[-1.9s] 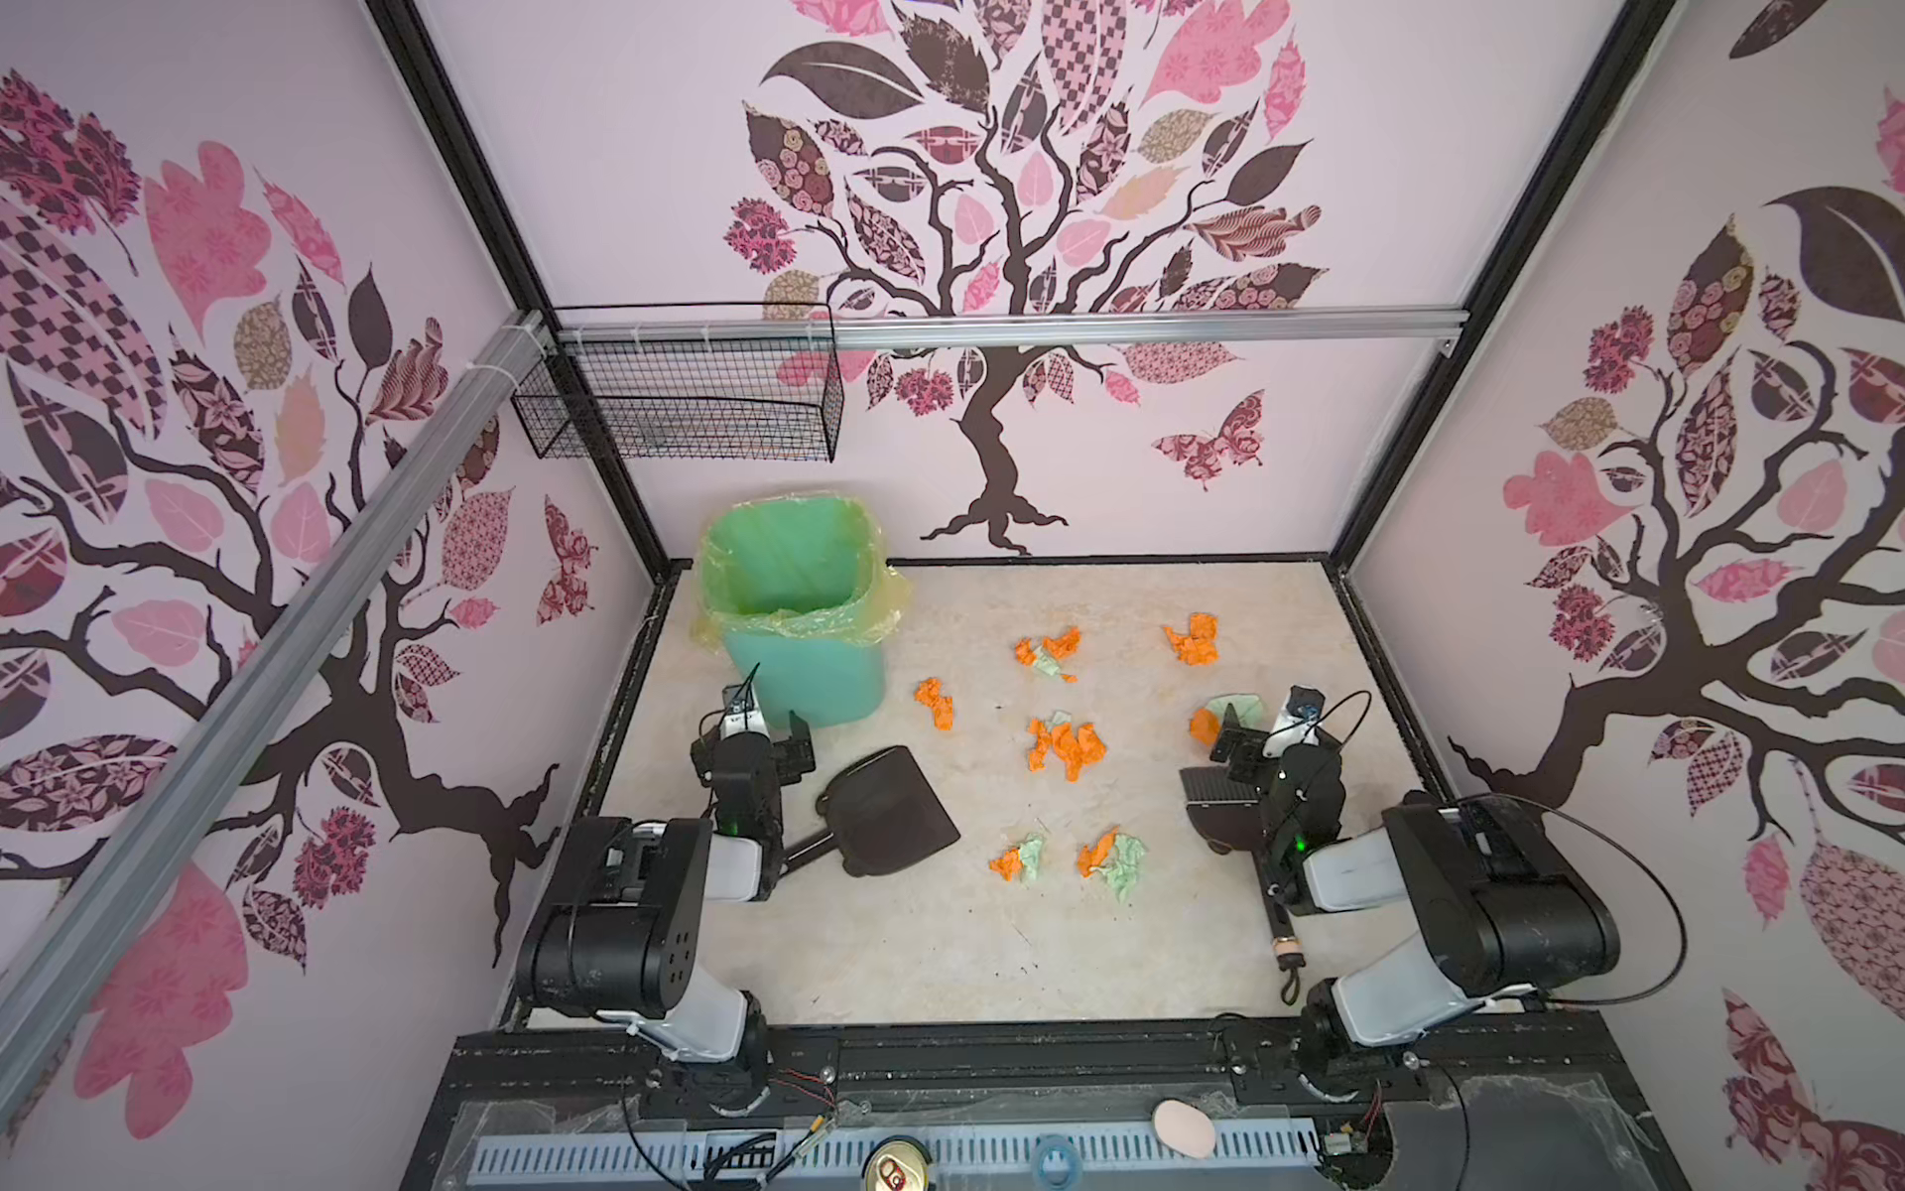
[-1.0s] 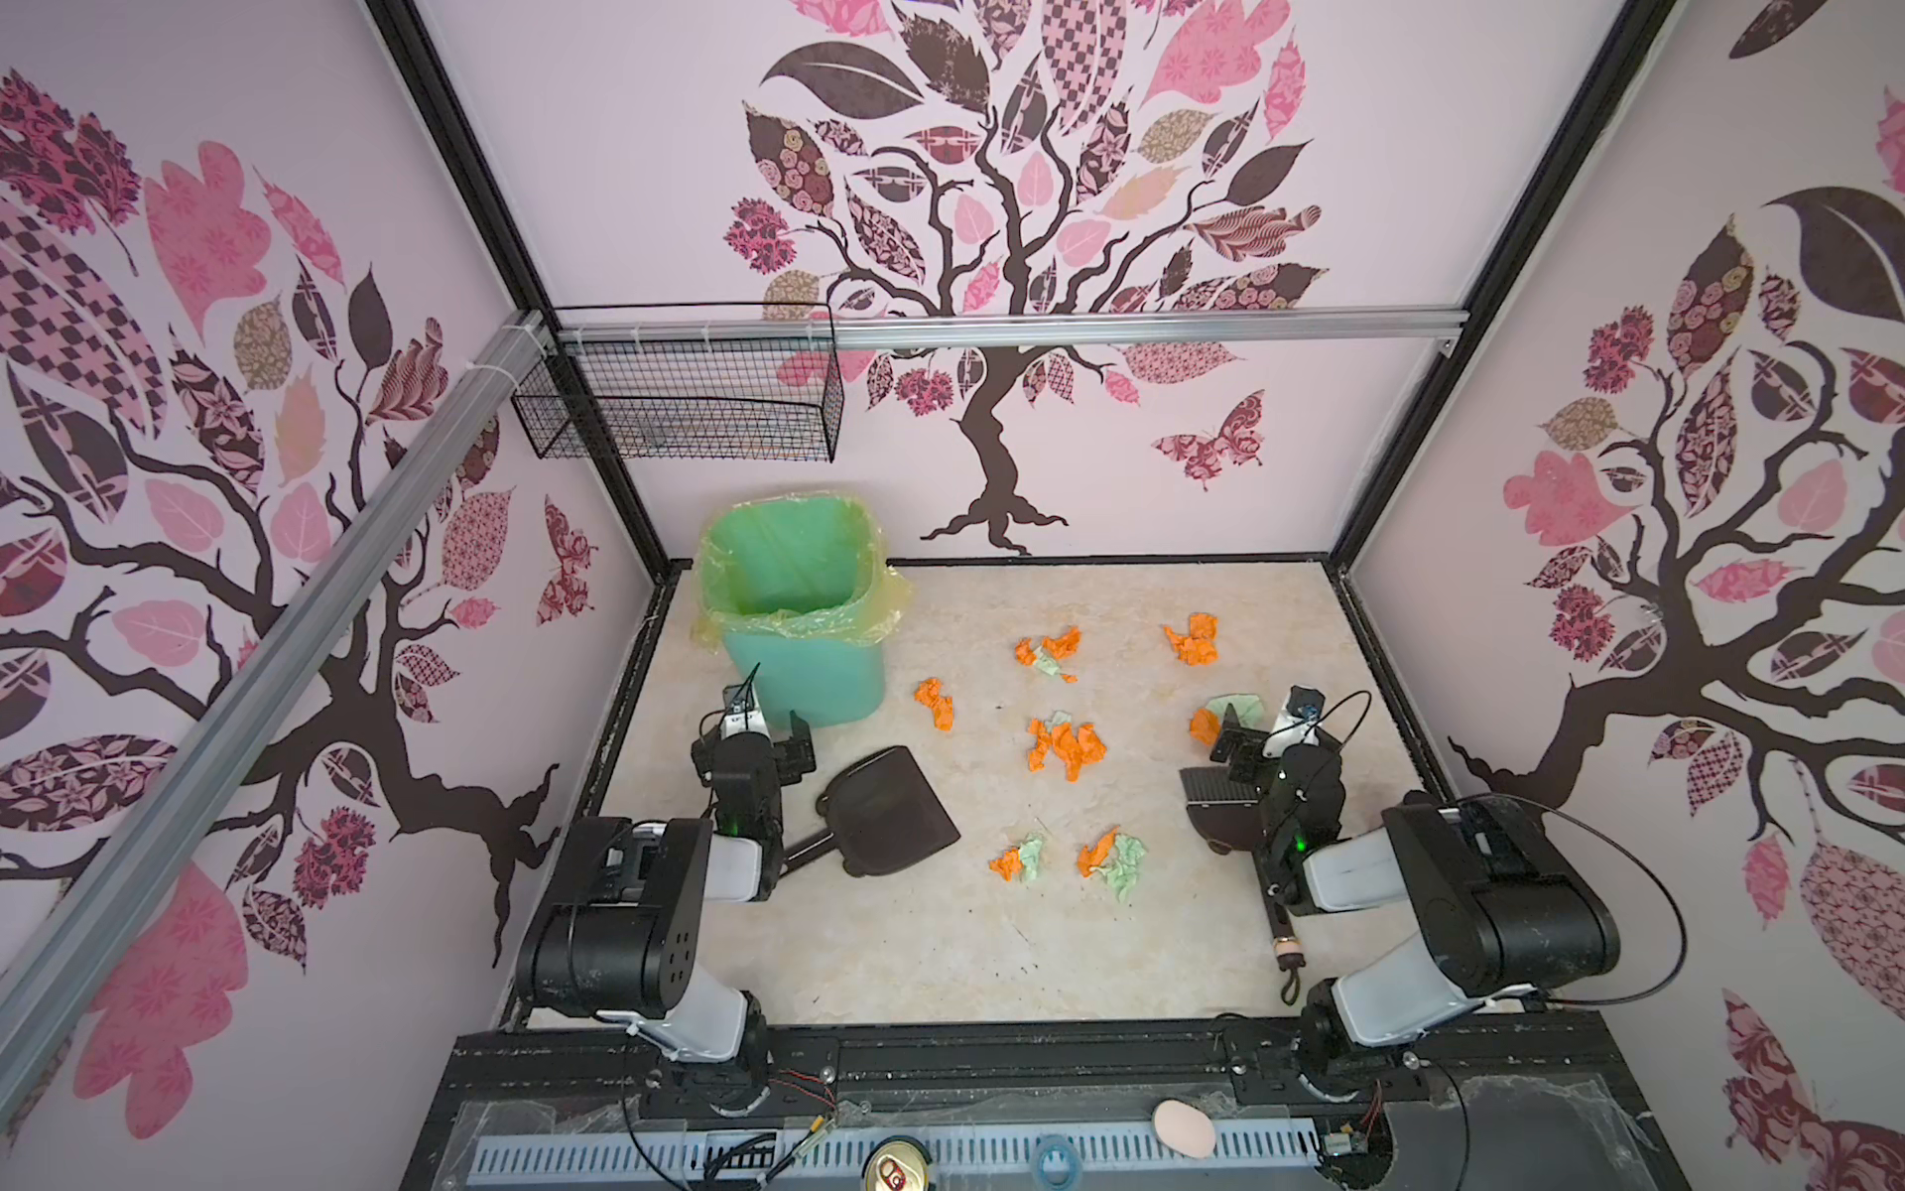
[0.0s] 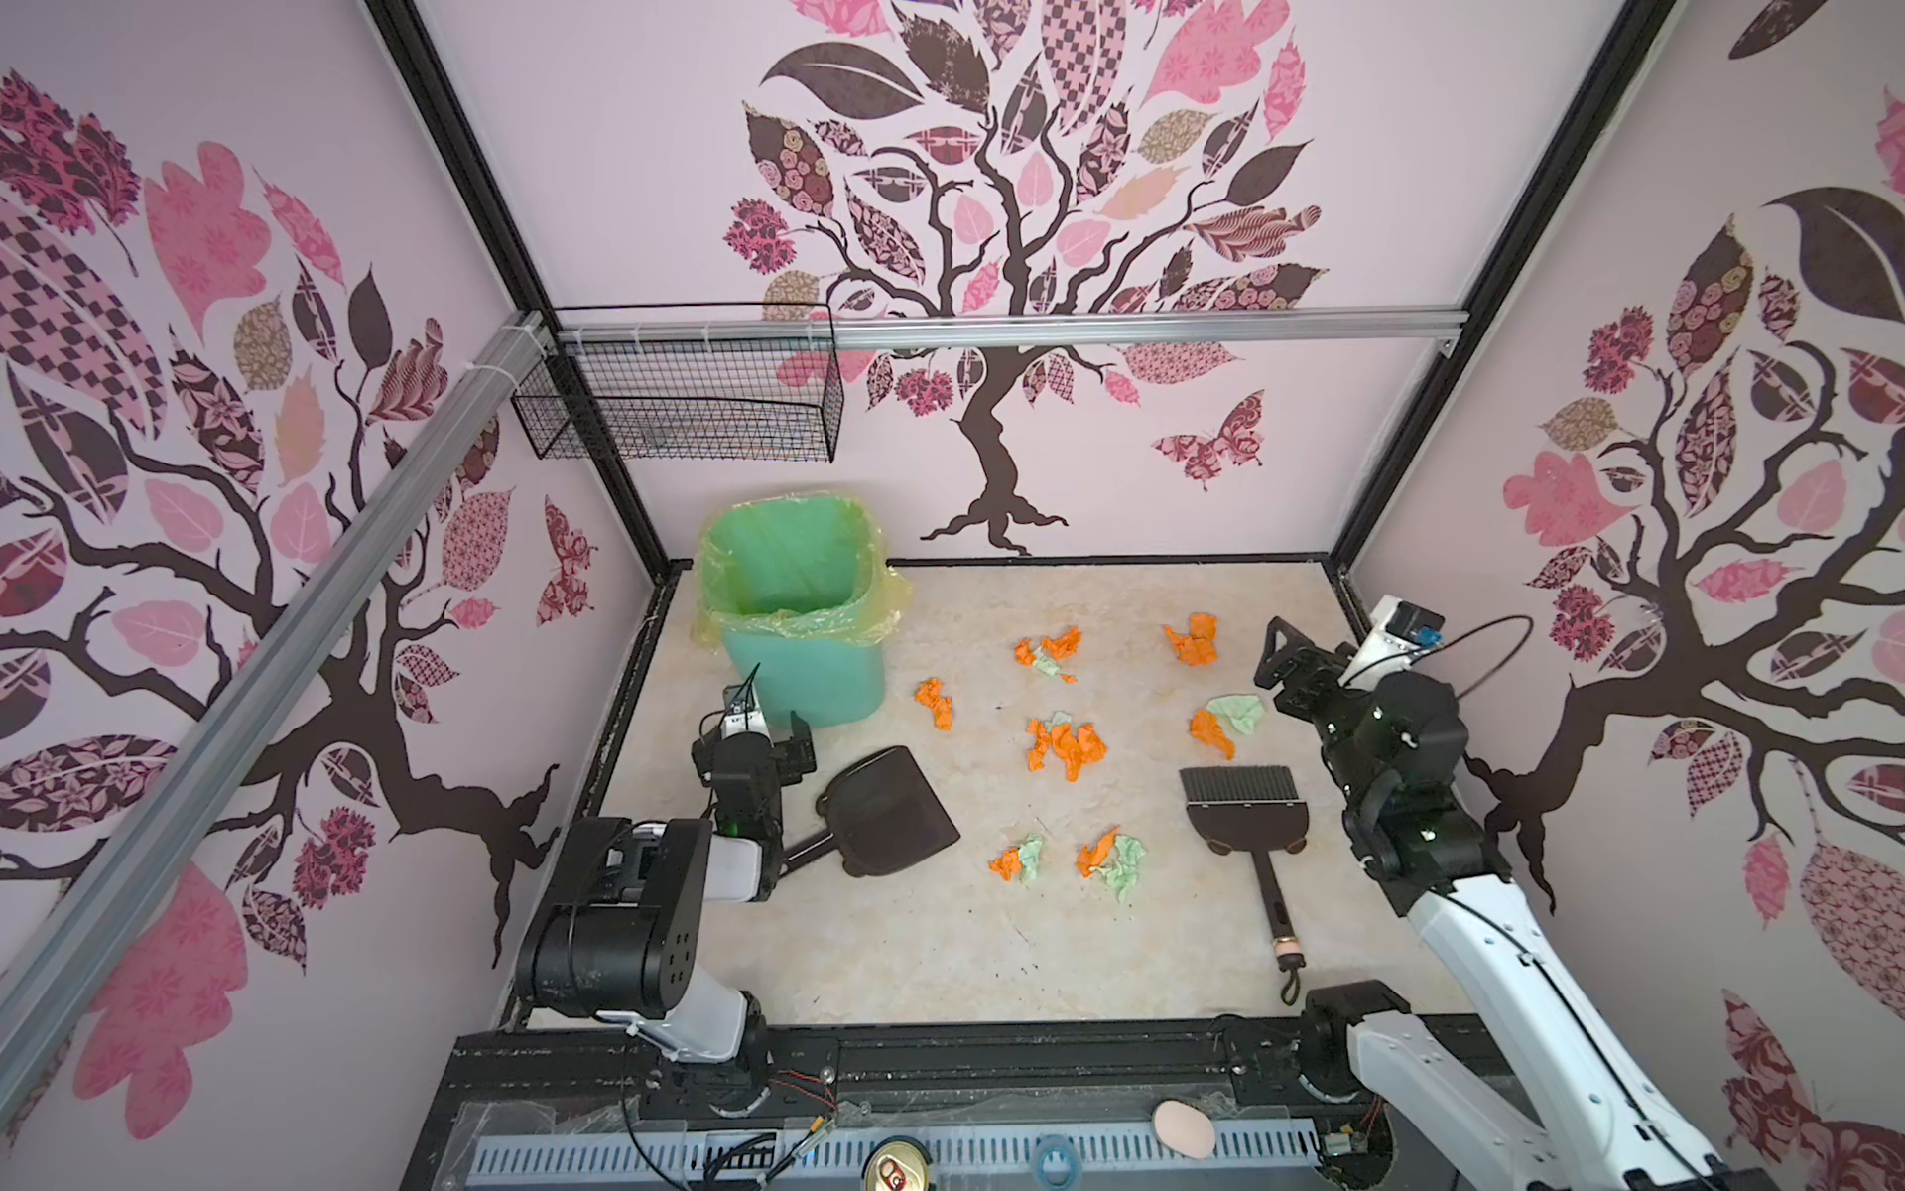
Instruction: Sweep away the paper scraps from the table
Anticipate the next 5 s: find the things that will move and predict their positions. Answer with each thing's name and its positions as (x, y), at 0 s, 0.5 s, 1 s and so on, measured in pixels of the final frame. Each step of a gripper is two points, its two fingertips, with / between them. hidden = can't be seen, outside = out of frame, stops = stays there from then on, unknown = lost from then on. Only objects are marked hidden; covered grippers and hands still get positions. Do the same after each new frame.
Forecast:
dark brown hand brush: (1253, 840) (1253, 840) (1253, 840) (1253, 840) (1253, 840) (1253, 840) (1247, 838) (1241, 833) (1236, 826) (1186, 770) (1129, 721)
robot's left gripper: (719, 729)/(790, 715) (718, 729)/(789, 715) (719, 729)/(789, 715) (718, 728)/(789, 714) (719, 725)/(789, 711) (719, 725)/(789, 711) (719, 724)/(789, 711) (719, 724)/(789, 711) (720, 724)/(789, 711) (791, 645)/(855, 680) (948, 706)/(960, 713)
robot's right gripper: (1267, 623)/(1332, 646) (1204, 824)/(1281, 846) (1191, 746)/(1275, 749) (1225, 869)/(1301, 883) (1228, 910)/(1305, 937) (1233, 912)/(1308, 930) (1232, 928)/(1278, 935) (1228, 930)/(1247, 934) (1218, 920)/(1239, 925) (1192, 838)/(1214, 840) (1126, 810)/(1147, 809)

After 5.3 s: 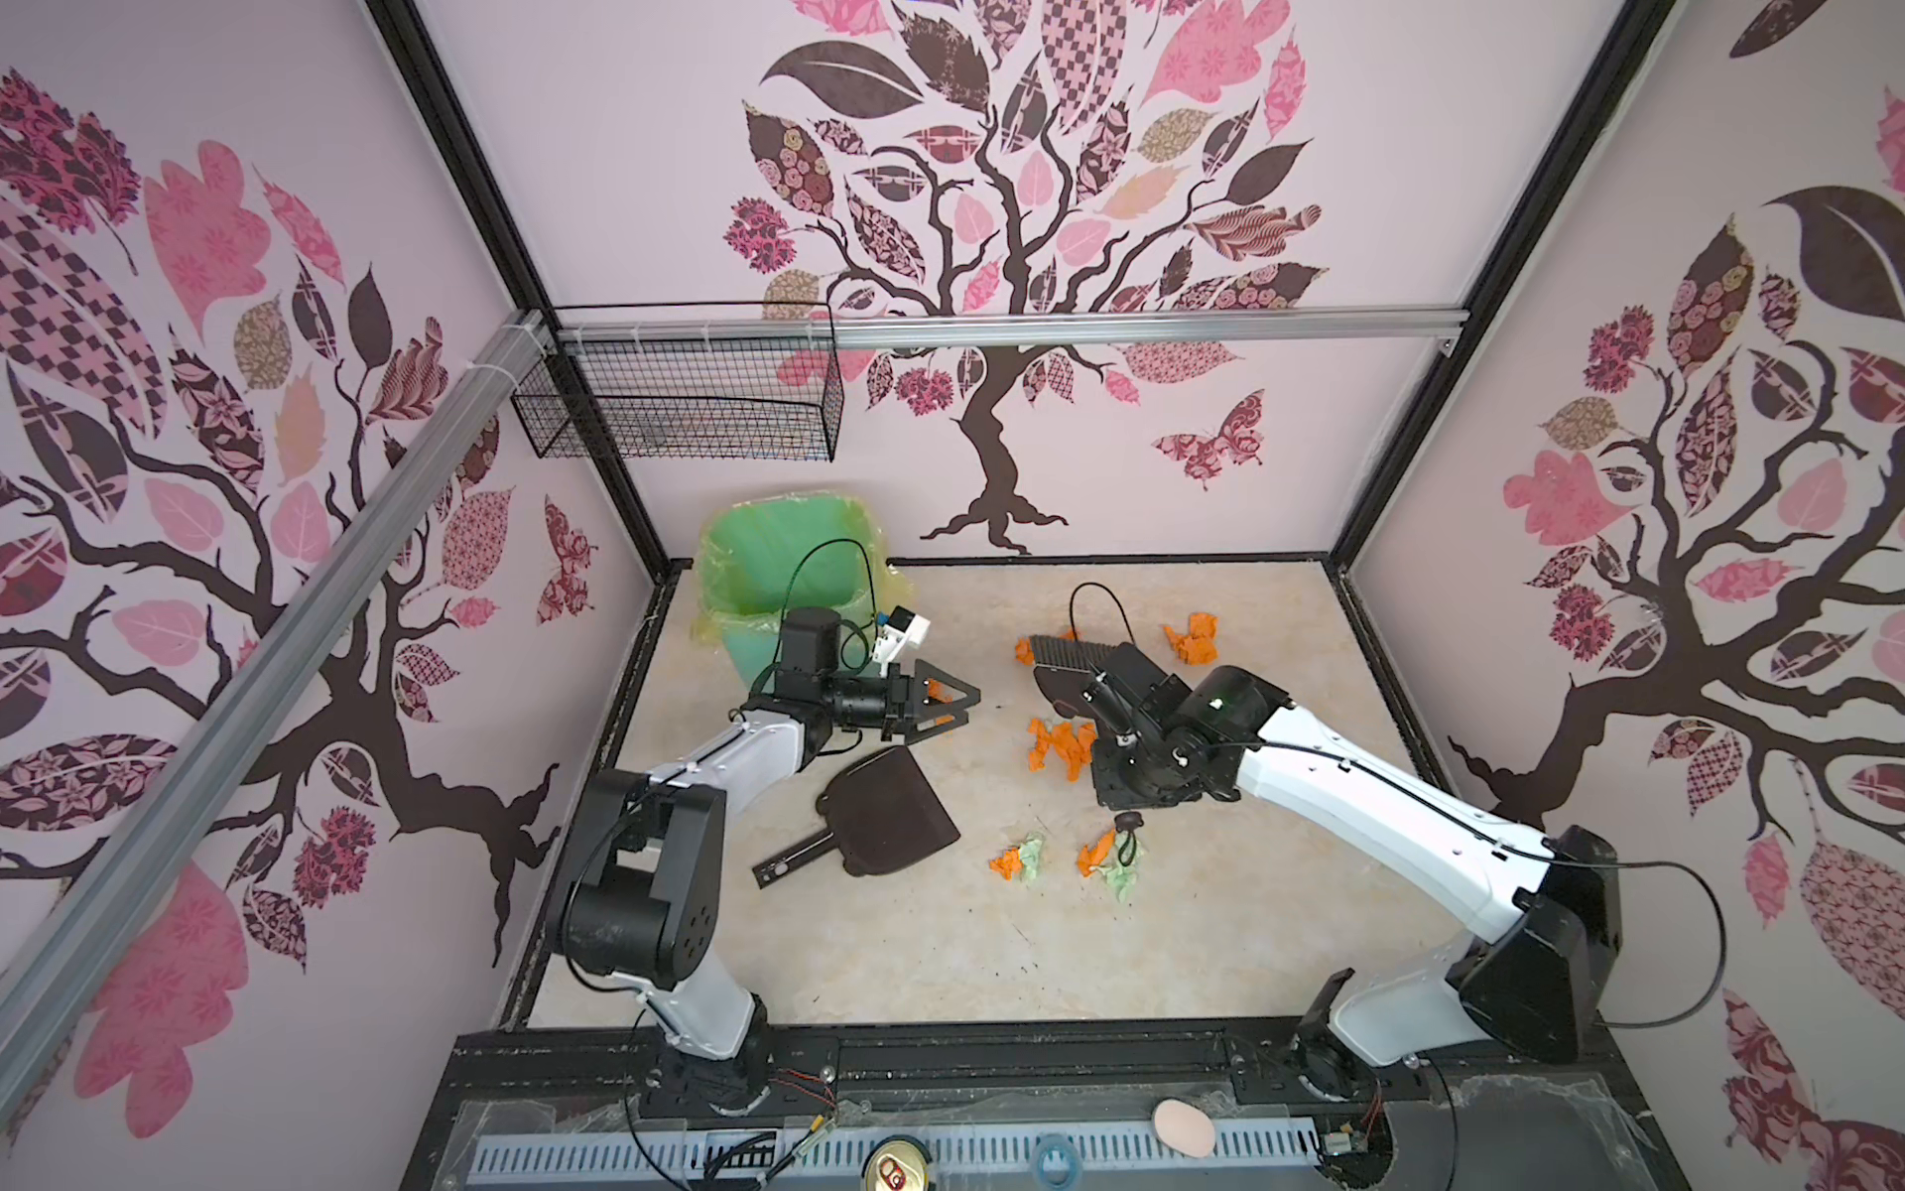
dark brown hand brush: (1098, 709) (1072, 704) (1046, 699) (1036, 686) (1031, 675) (1034, 626) (1033, 595) (1017, 585) (1003, 581) stops
robot's left gripper: (967, 716)/(979, 696) (999, 700)/(1015, 677) (1002, 699)/(1017, 683) (1013, 699)/(1016, 695) (1011, 694)/(1015, 690) (1014, 634)/(1015, 629) (1015, 612)/(1014, 606) (1004, 614)/(1004, 607) (989, 608)/(990, 602) stops
robot's right gripper: (1106, 791)/(1126, 789) (1065, 785)/(1085, 782) (1044, 792)/(1065, 789) (1040, 792)/(1061, 788) (1032, 795)/(1082, 790) (1137, 814)/(1158, 803) (1096, 772)/(1111, 760) (1064, 735)/(1074, 723) (1059, 714)/(1070, 704) (1069, 692)/(1080, 683) (1057, 672)/(1066, 666)

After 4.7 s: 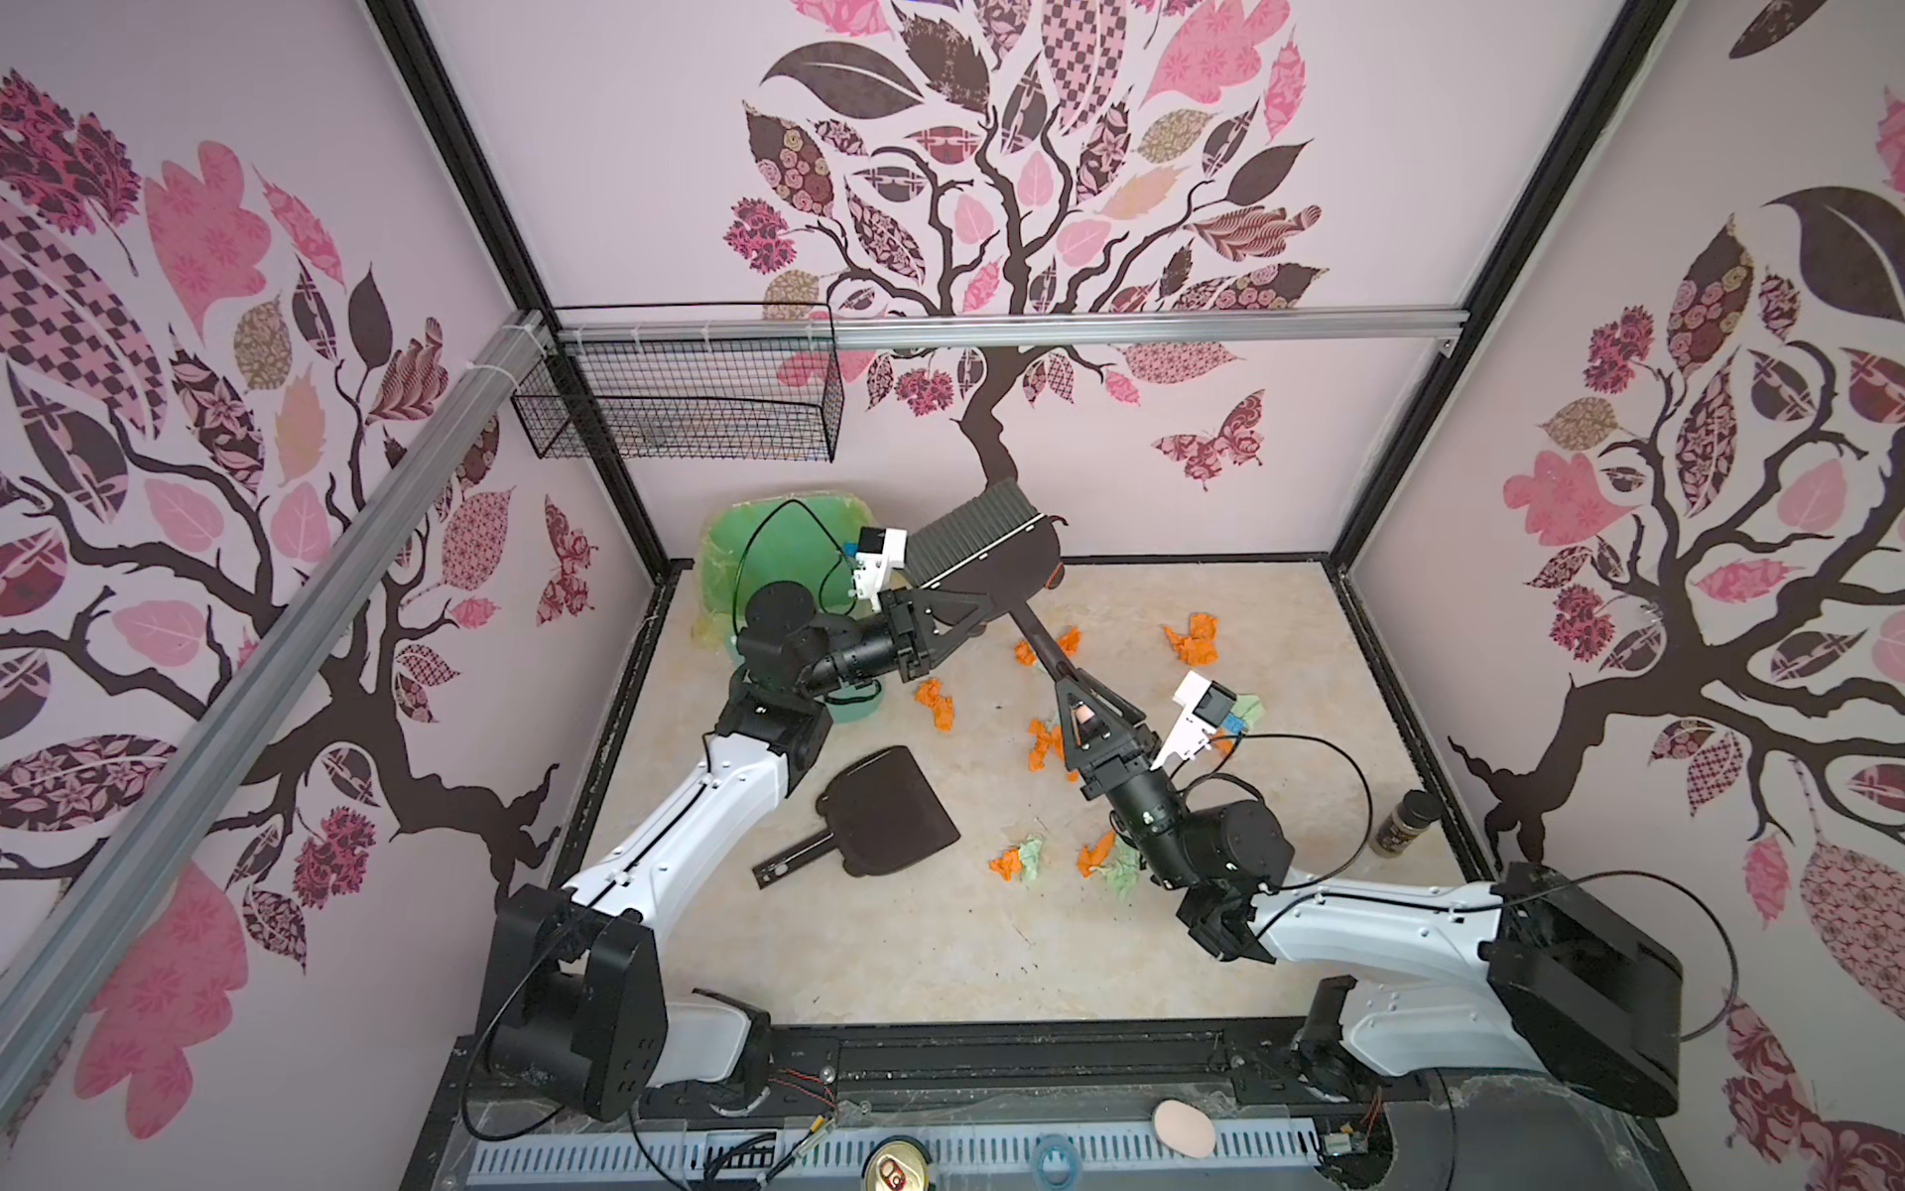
dark brown hand brush: (1000, 584) (997, 578) (991, 569) (997, 587) (1113, 643) (1176, 700) (1171, 718) (1146, 721) (1126, 732) stops
robot's left gripper: (990, 610)/(991, 605) (988, 607)/(990, 602) (981, 598)/(982, 593) (985, 628)/(996, 608) (938, 645)/(970, 646) (792, 760)/(824, 838) (767, 851)/(775, 925) (780, 844)/(785, 909) (785, 844)/(793, 906) (789, 842)/(798, 888) (793, 849)/(796, 869)
robot's right gripper: (1060, 682)/(1071, 674) (1058, 666)/(1065, 662) (1054, 652)/(1058, 649) (1063, 667)/(1068, 665) (1193, 699)/(1203, 701) (1190, 706)/(1212, 706) (1174, 681)/(1197, 678) (1139, 695)/(1159, 689) (1113, 706)/(1131, 697) (1109, 715)/(1127, 705) (1109, 722)/(1126, 713)

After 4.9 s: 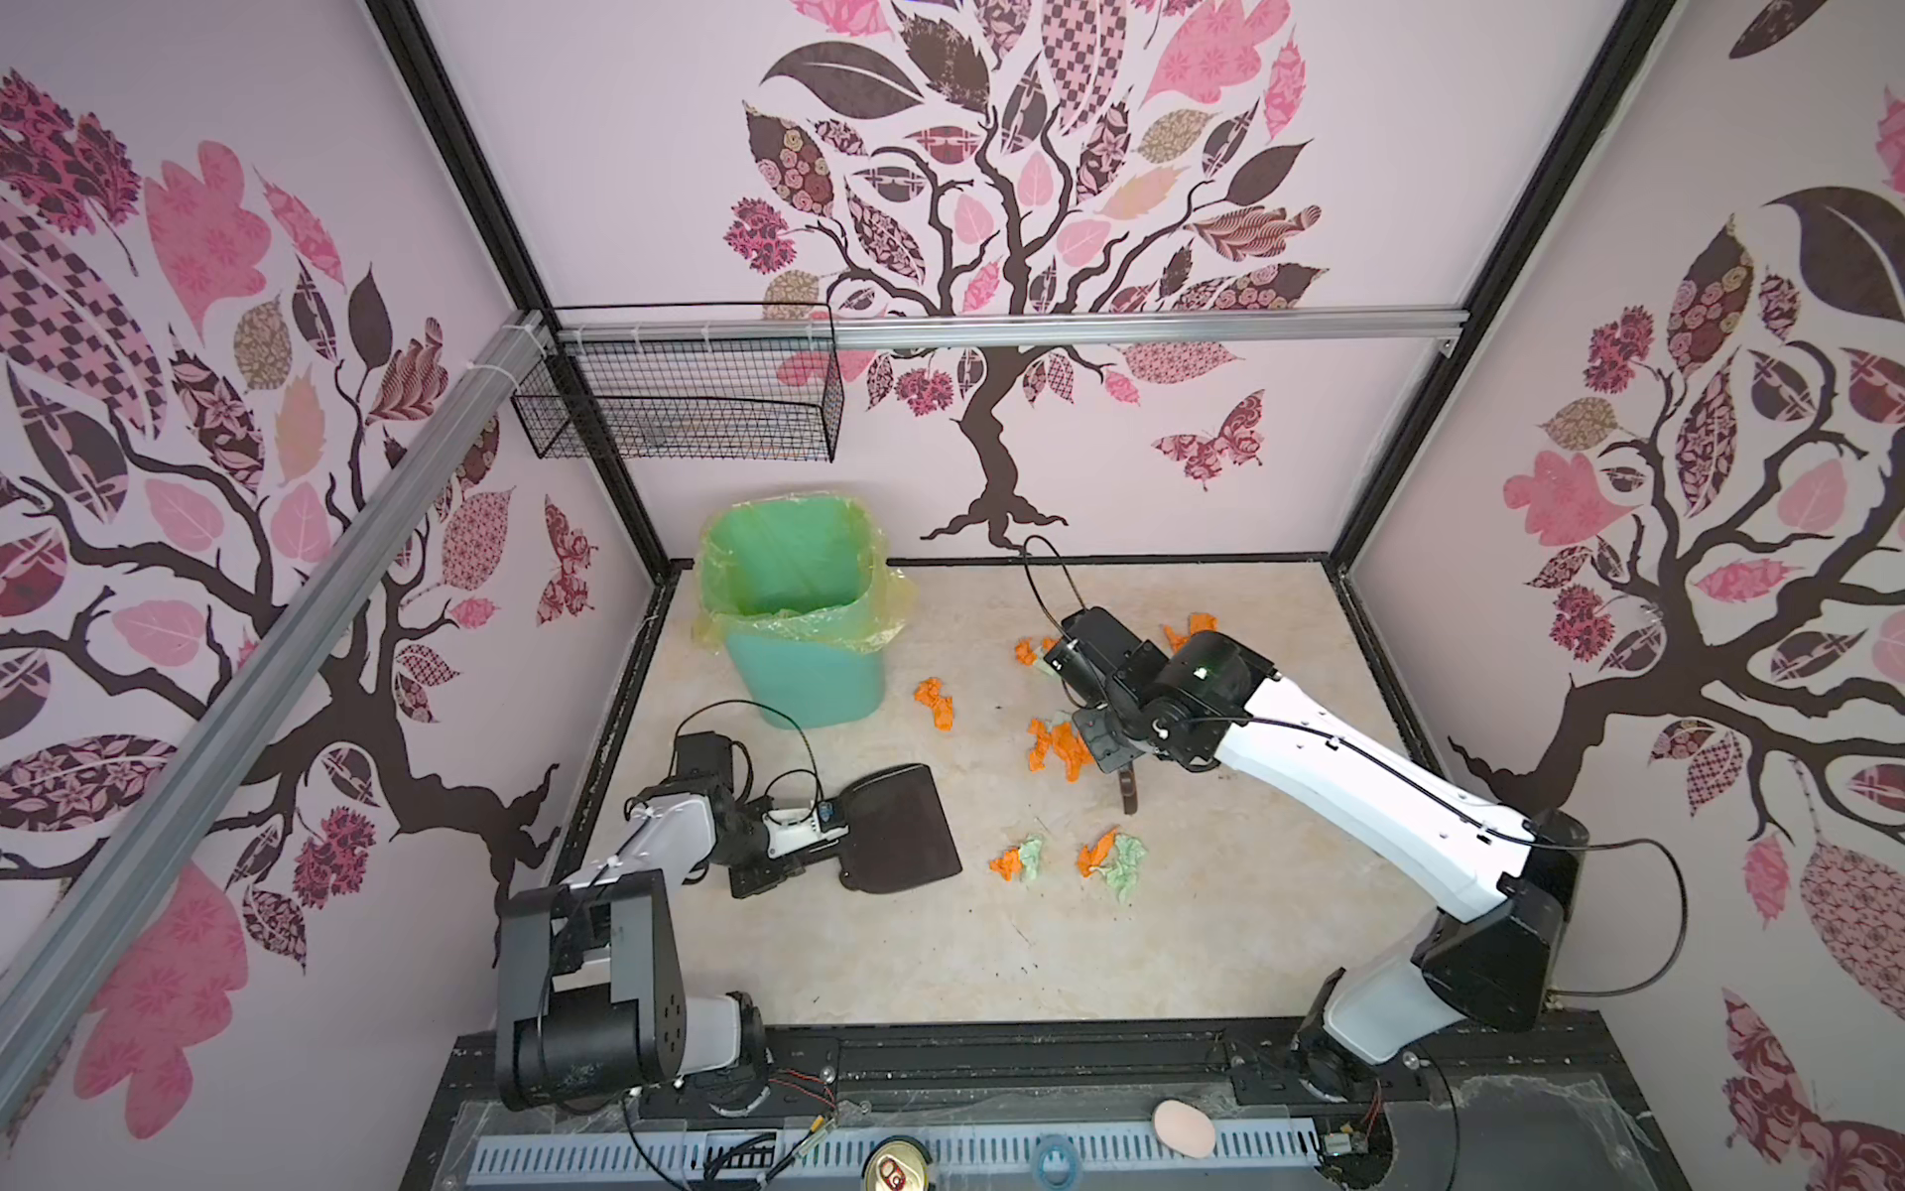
dark brown hand brush: (1119, 750) (1127, 717) (1127, 693) (1072, 729) (1048, 754) (1050, 651) (1047, 591) (1058, 643) (1051, 727) (1038, 775) (1073, 794)
large orange paper scrap: (1063, 744) (1063, 744) (1062, 745) (1048, 750) (1011, 777) (1005, 779) (1000, 780) (1000, 780) (997, 794) (991, 819) (996, 816)
orange and green paper scrap: (1048, 649) (1048, 649) (1048, 649) hidden hidden hidden hidden hidden hidden hidden (970, 783)
robot's right gripper: (1109, 723)/(1127, 714) (1116, 683)/(1133, 672) (1103, 658)/(1117, 645) (1042, 697)/(1054, 683) (1008, 749)/(1018, 732) (1070, 601)/(1077, 586) (1009, 596)/(1009, 581) (1016, 650)/(1015, 634) (1017, 728)/(1015, 711) (981, 747)/(981, 727) (1052, 755)/(1064, 739)

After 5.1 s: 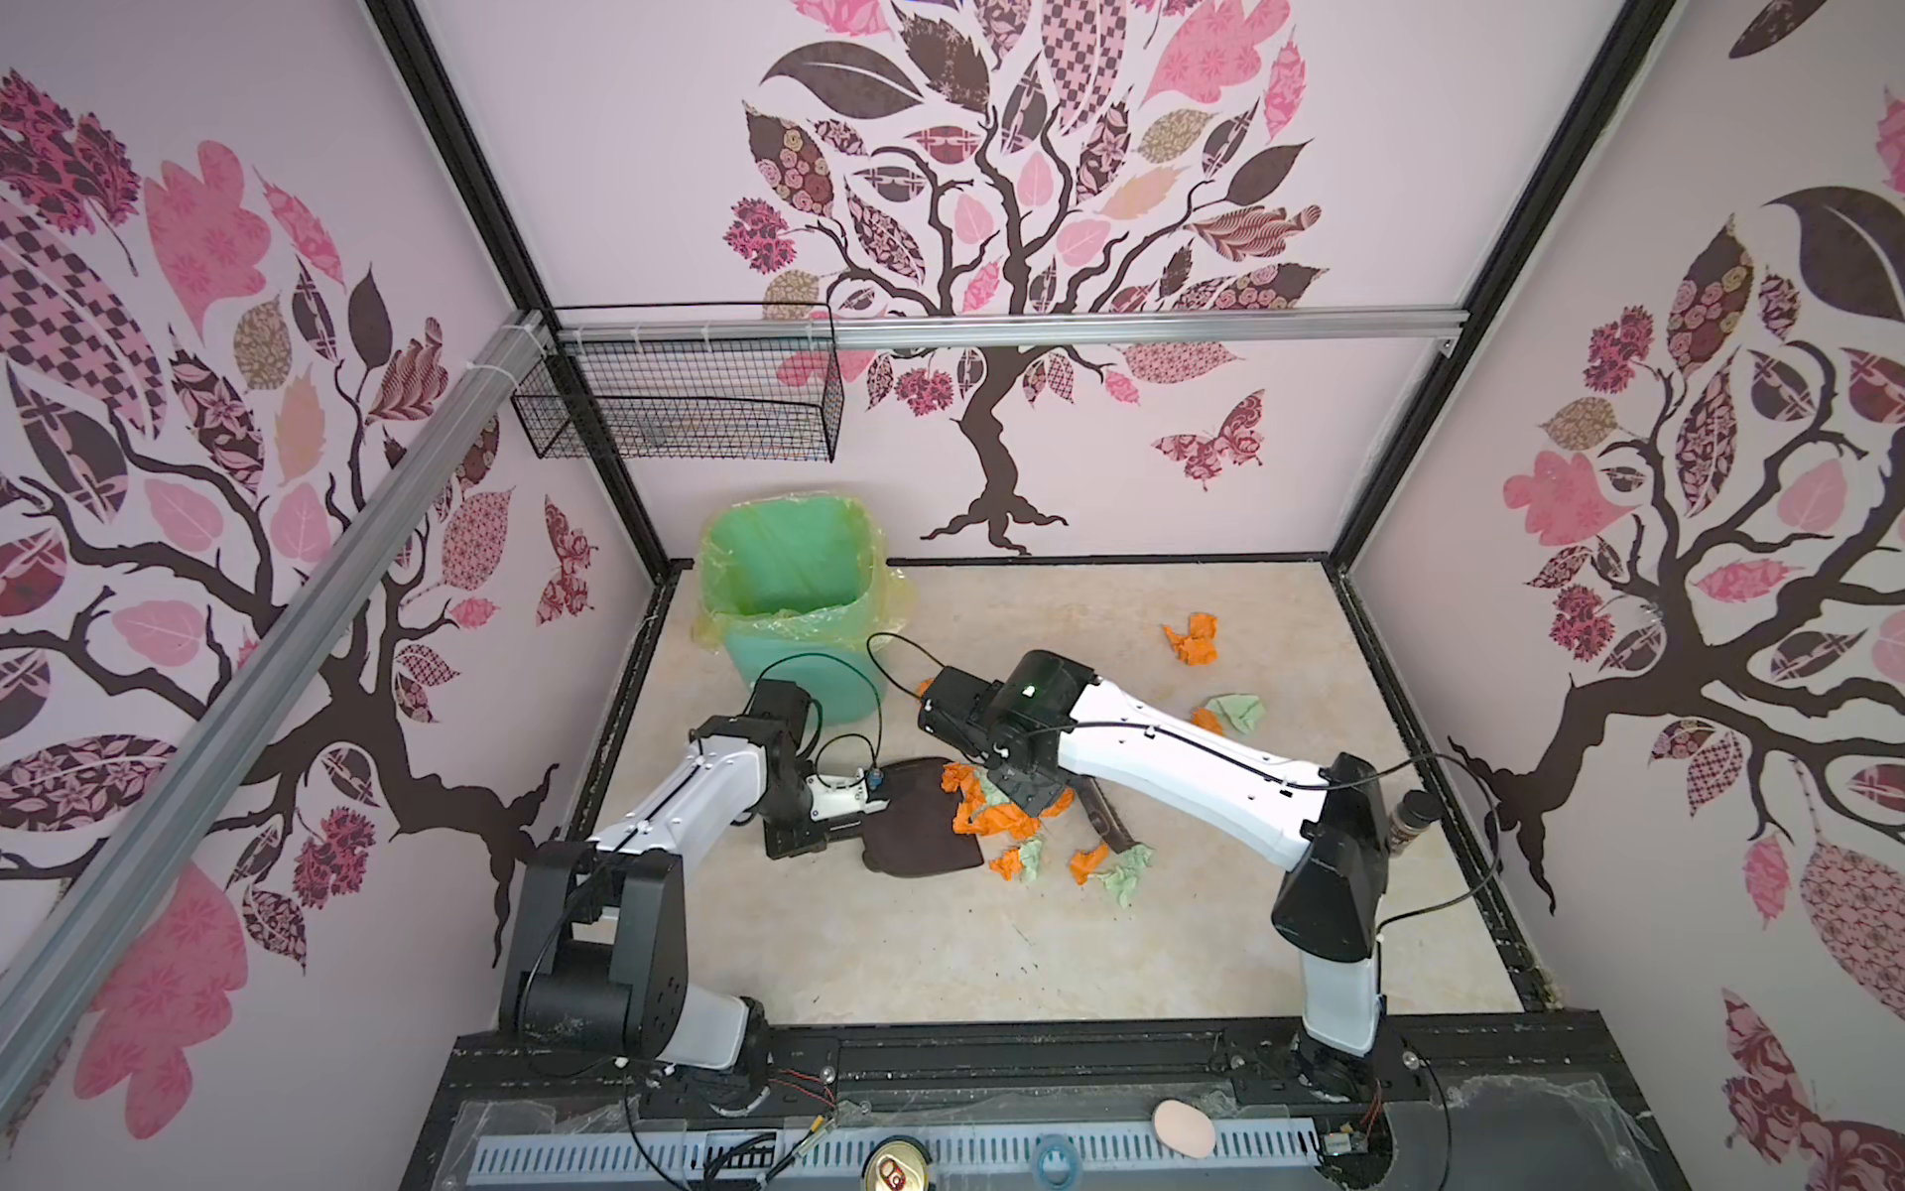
dark brown hand brush: (1081, 798) (1024, 801) (981, 799) (993, 772) (1081, 769) (1094, 778) (1088, 783) (1082, 787) (1076, 791) (1057, 780) (1052, 775)
dark brown dustpan: (905, 819) (908, 819) (908, 819) (908, 815) (896, 815) (881, 785) (849, 720) (812, 649) (775, 577) (753, 548) (743, 553)
large orange paper scrap: (997, 816) (994, 837) (959, 844) (940, 845) (929, 847) (921, 818) (891, 750) (856, 676) (820, 602) (801, 578) (793, 595)
orange and green paper scrap: (970, 783) (970, 795) (929, 799) (907, 793) (896, 787) (883, 753) (853, 694) (819, 630) (784, 567) (759, 539) (764, 554)
orange and green paper scrap: (1018, 860) (1021, 875) (1002, 888) stops
robot's left gripper: (816, 826)/(819, 846) (819, 827)/(821, 847) (819, 827)/(821, 846) (816, 829)/(820, 849) (799, 833)/(803, 854) (774, 794)/(777, 817) (726, 698)/(731, 720) (677, 610)/(683, 631) (664, 586)/(671, 605) (646, 569)/(654, 588) (629, 545)/(634, 567)
robot's right gripper: (1047, 772)/(1060, 757) (987, 775)/(1000, 761) (937, 773)/(951, 760) (967, 748)/(983, 736) (1091, 736)/(1110, 727) (1088, 753)/(1106, 744) (1091, 766)/(1108, 757) (1083, 768)/(1100, 759) (1072, 773)/(1089, 764) (1052, 769)/(1069, 760) (1048, 764)/(1064, 756)

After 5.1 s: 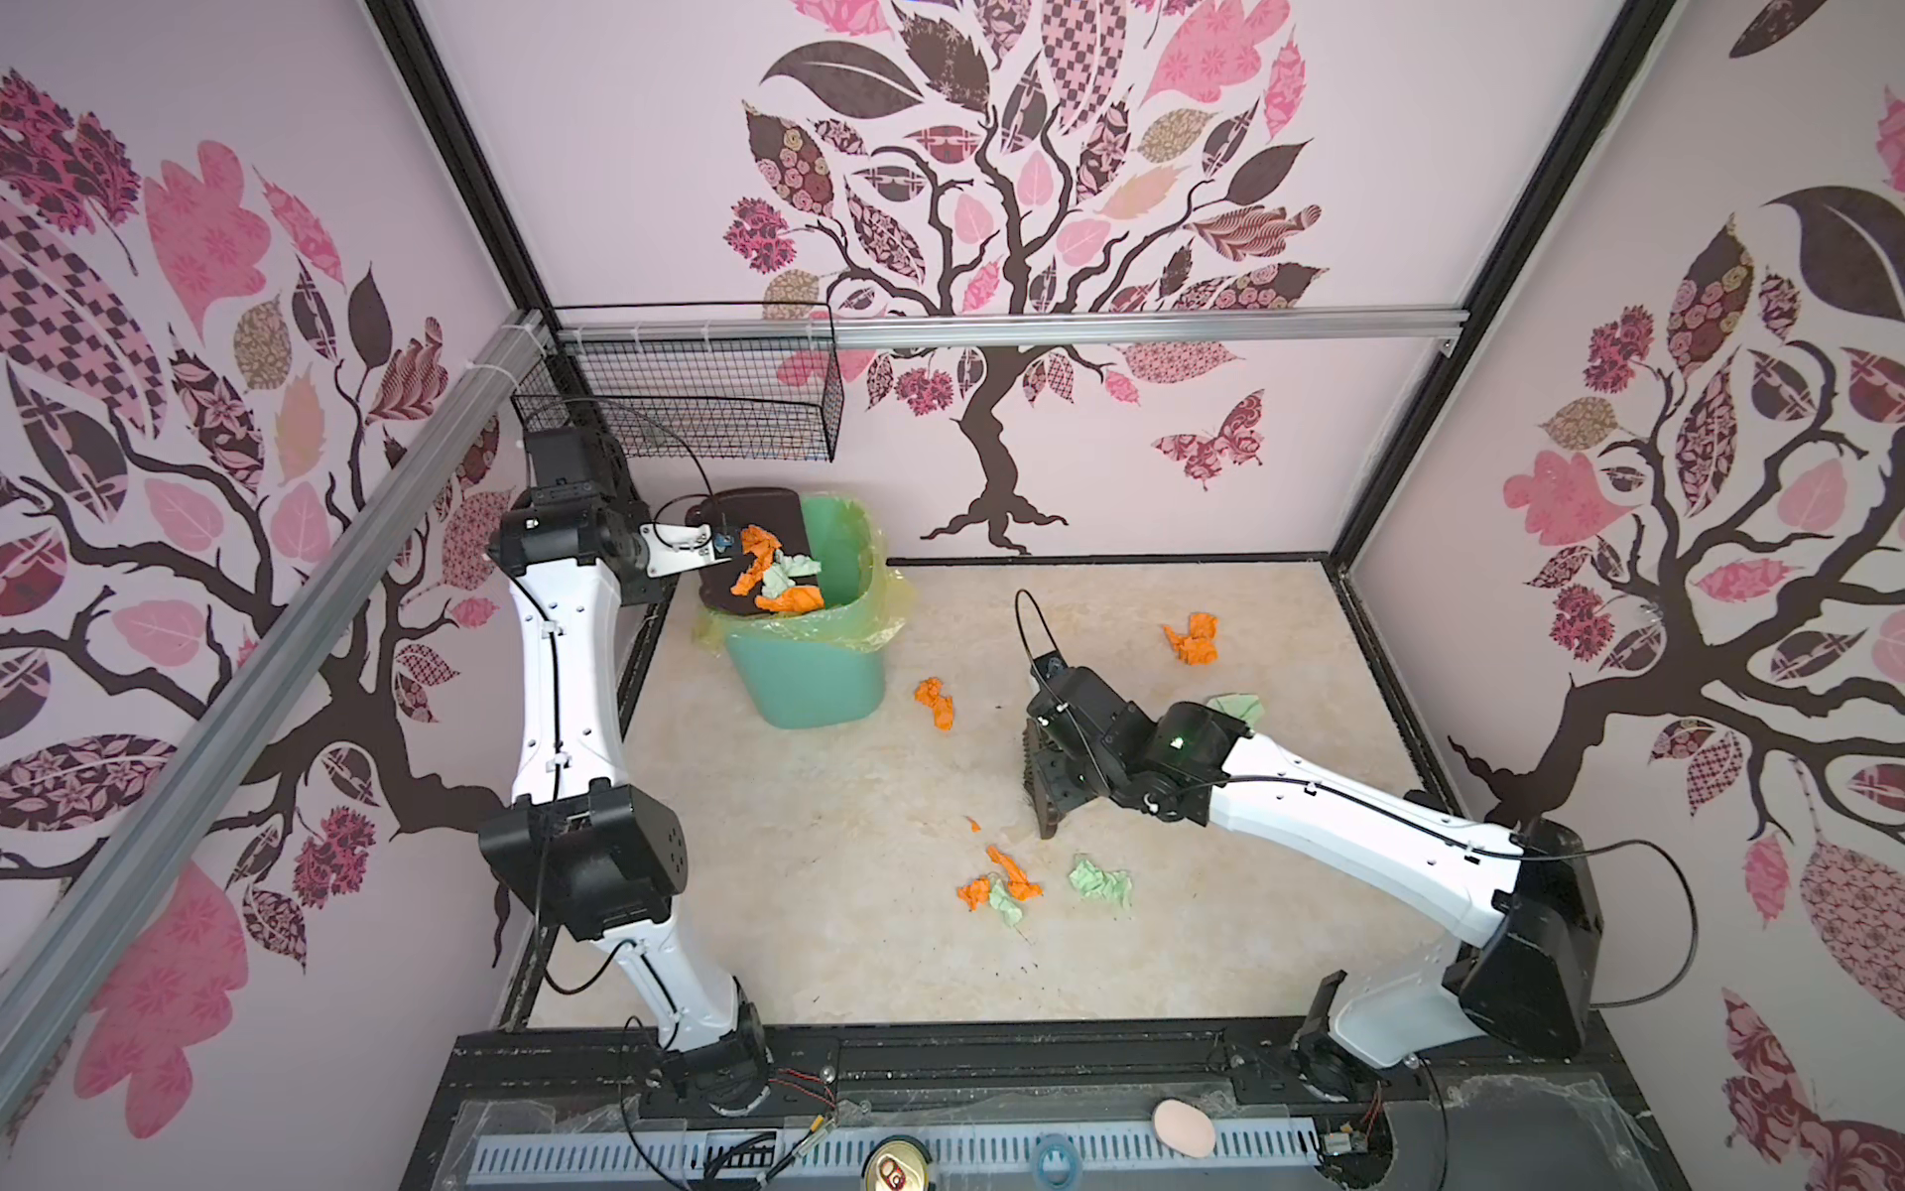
dark brown hand brush: (1051, 774) (1054, 774) (1057, 774) (1060, 750) (989, 694) (938, 661) (993, 720) (1012, 767) (985, 847) (1016, 828) (1045, 789)
dark brown dustpan: (741, 554) (744, 548) (747, 524) (816, 727) (822, 770) (828, 804) stops
small orange paper scrap: (935, 703) (935, 703) (935, 703) (935, 703) (935, 703) (938, 706) (1007, 747) (1053, 767) (1042, 765) hidden (1069, 774)
orange and green paper scrap: (991, 896) (991, 896) (991, 896) (991, 896) (991, 896) (991, 896) (991, 896) (993, 896) (997, 896) hidden (1077, 813)
robot's left gripper: (639, 549)/(644, 571) (646, 528)/(646, 550) (620, 532)/(628, 556) (696, 748)/(702, 772) (735, 837)/(741, 857) stops
robot's right gripper: (1049, 764)/(1066, 756) (1055, 769)/(1072, 761) (1059, 769)/(1075, 760) (1068, 739)/(1086, 732) (1011, 635)/(1026, 638) (975, 638)/(987, 646) (1050, 701)/(1063, 708) (1030, 720)/(1046, 720) (1023, 823)/(1036, 819) (1037, 776)/(1050, 766) (1038, 733)/(1052, 724)

